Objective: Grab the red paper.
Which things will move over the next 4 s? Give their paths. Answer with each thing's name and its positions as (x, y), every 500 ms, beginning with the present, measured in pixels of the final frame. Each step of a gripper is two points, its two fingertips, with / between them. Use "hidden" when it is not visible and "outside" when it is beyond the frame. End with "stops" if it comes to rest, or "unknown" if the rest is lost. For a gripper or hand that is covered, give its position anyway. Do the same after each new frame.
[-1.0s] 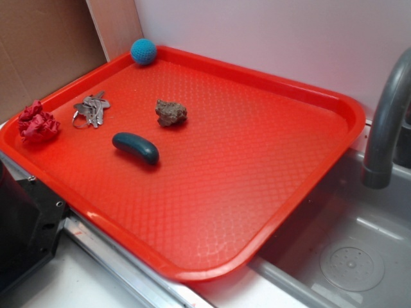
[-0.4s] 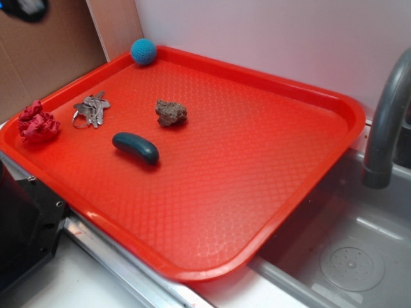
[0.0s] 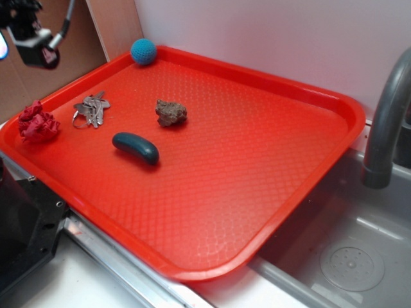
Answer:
crumpled red paper: (39, 124) (39, 124) (31, 133) (35, 136) (39, 140) (44, 142) (55, 141) (56, 86) (94, 2)
robot's right gripper: (1, 52)/(44, 60) (26, 86)/(65, 94) (38, 123)/(76, 135) (12, 116)/(51, 130) (16, 108)/(53, 119) (46, 143)/(76, 150) (58, 145)/(85, 153) (60, 102)/(83, 110) outside

